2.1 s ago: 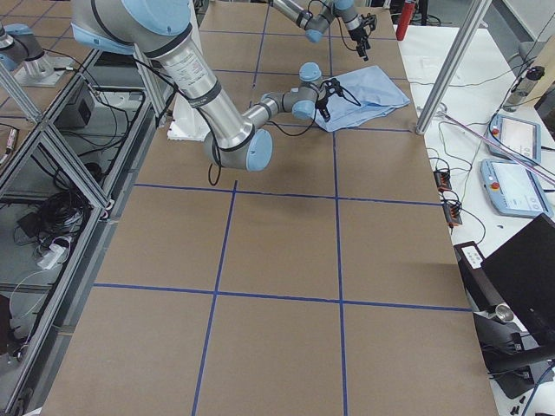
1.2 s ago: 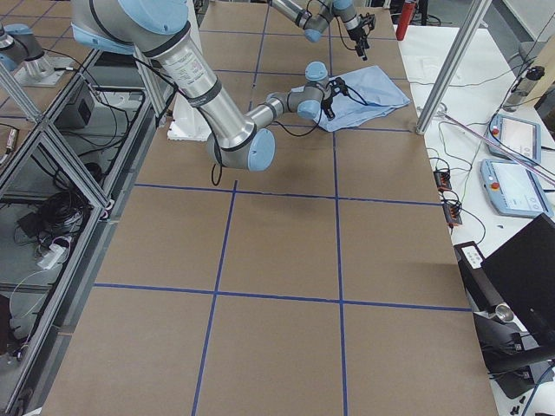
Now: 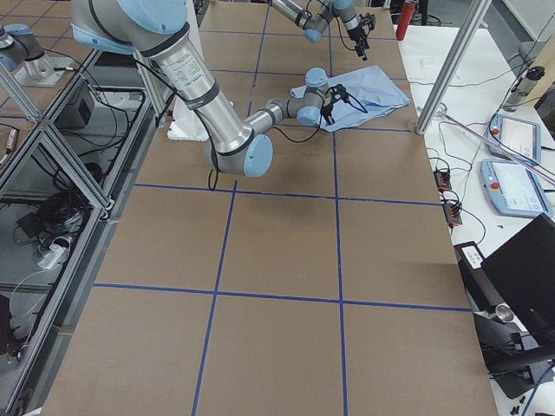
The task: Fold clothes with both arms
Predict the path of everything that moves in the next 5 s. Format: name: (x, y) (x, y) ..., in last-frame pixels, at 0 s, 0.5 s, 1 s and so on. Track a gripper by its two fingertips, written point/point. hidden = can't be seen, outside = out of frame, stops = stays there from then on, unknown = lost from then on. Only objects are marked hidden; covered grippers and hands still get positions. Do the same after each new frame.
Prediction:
light blue shirt: (354, 98) (353, 99) (352, 99) (352, 100) (352, 100) (352, 100) (350, 102) (347, 105) (344, 108) (333, 118) (326, 124)
robot's right gripper: (329, 123)/(329, 123) (321, 130)/(321, 130) (324, 116)/(326, 127) (337, 108)/(337, 123) (340, 115)/(341, 128) (340, 119)/(341, 129) (340, 120)/(342, 129) (342, 124)/(342, 124) (334, 128)/(334, 129) (309, 140)/(309, 141) (289, 143)/(289, 145)

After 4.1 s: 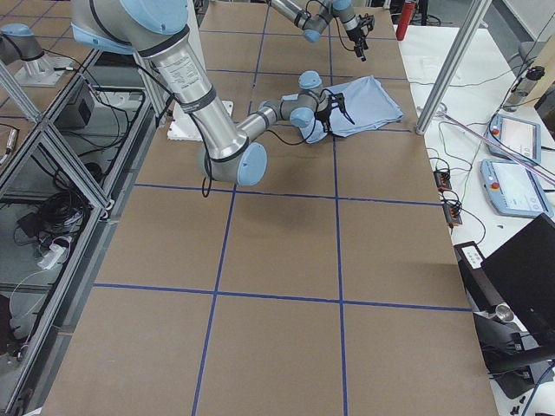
light blue shirt: (343, 108) (329, 122) (325, 125) (322, 127) stops
robot's left gripper: (365, 51)/(363, 62) (365, 51)/(363, 62) (366, 51)/(364, 61) (345, 59)/(344, 66) (294, 73)/(294, 76) (268, 93)/(271, 97) (267, 100)/(270, 104) (267, 102)/(270, 106) stops
robot's right gripper: (330, 131)/(330, 132) (302, 141)/(302, 141) (288, 142)/(288, 145) (290, 130)/(291, 145) (292, 129)/(291, 148) (293, 128)/(292, 147) stops

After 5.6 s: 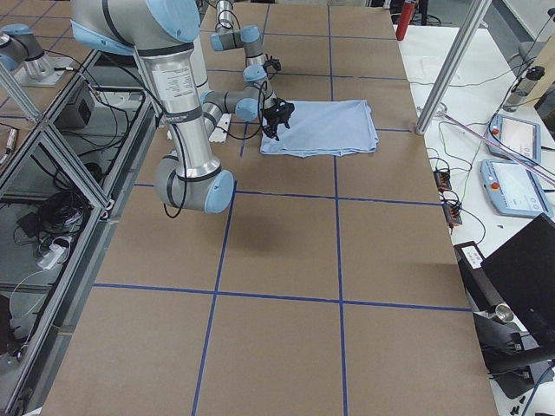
robot's left gripper: (266, 106)/(266, 106) (267, 106)/(267, 106) (268, 105)/(268, 106) (268, 105)/(268, 105) (268, 105)/(268, 105) (268, 105)/(268, 105) (268, 104)/(268, 104) (268, 104)/(268, 104) (268, 104)/(268, 104) (267, 101)/(267, 101) (259, 75)/(259, 75)
robot's right gripper: (288, 128)/(278, 140) (276, 129)/(264, 140) (270, 130)/(258, 139) (270, 131)/(259, 140) (272, 130)/(261, 138) (272, 130)/(264, 137) (273, 132)/(263, 140) (273, 133)/(265, 139) (271, 134)/(271, 134) (272, 127)/(272, 127) (260, 105)/(259, 106)

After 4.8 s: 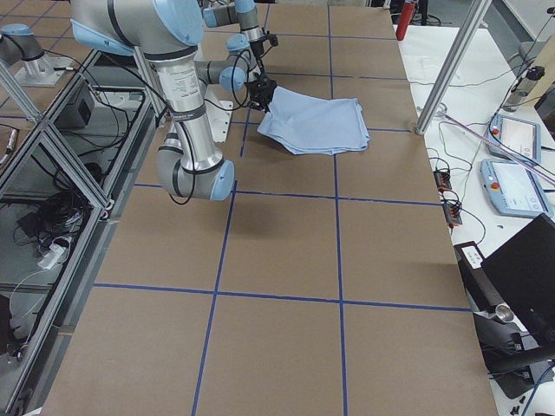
robot's left gripper: (263, 87)/(263, 87) (254, 64)/(254, 64) (272, 66)/(272, 66) (305, 75)/(305, 75) (324, 88)/(324, 88) (328, 96)/(328, 96) (327, 94)/(329, 98) (329, 79)/(329, 88) stops
robot's right gripper: (268, 114)/(268, 114) (253, 100)/(252, 100) (277, 103)/(276, 104) (302, 108)/(301, 108) (316, 115)/(315, 115) (322, 124)/(322, 125) (329, 119)/(326, 123) (324, 110)/(317, 123) (318, 122)/(314, 134) (337, 138)/(337, 148) (366, 143)/(369, 155)

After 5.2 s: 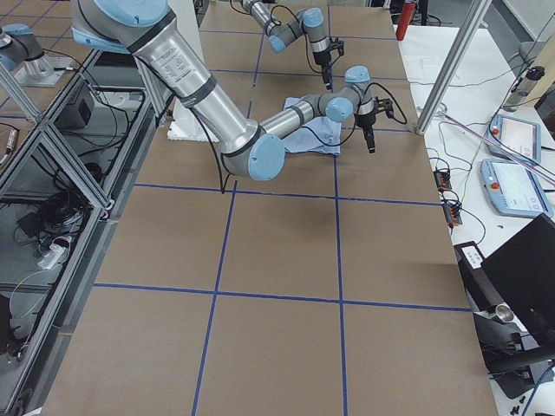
robot's left gripper: (329, 81)/(329, 90) (319, 93)/(319, 102) (322, 100)/(324, 110) (337, 94)/(339, 104) (349, 85)/(351, 96) (349, 71)/(348, 79) (351, 26)/(346, 37) outside outside outside outside
robot's right gripper: (369, 139)/(372, 152) (369, 137)/(372, 151) (369, 137)/(372, 151) (369, 137)/(372, 151) (367, 132)/(368, 147) (360, 123)/(360, 138) (372, 141)/(379, 158) (378, 190)/(390, 213) (342, 244)/(348, 273) (293, 264)/(293, 294) (282, 263)/(282, 293)

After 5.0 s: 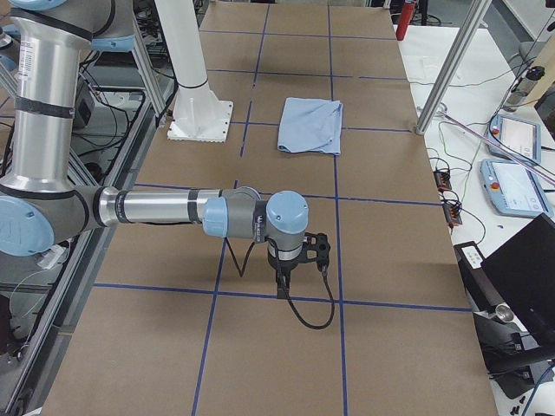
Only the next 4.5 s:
robot's right gripper: (282, 262)/(282, 292) (281, 264)/(281, 294) (280, 261)/(281, 291) (281, 260)/(282, 290) (281, 259)/(283, 288) (283, 255)/(285, 284) (286, 251)/(288, 280) stops

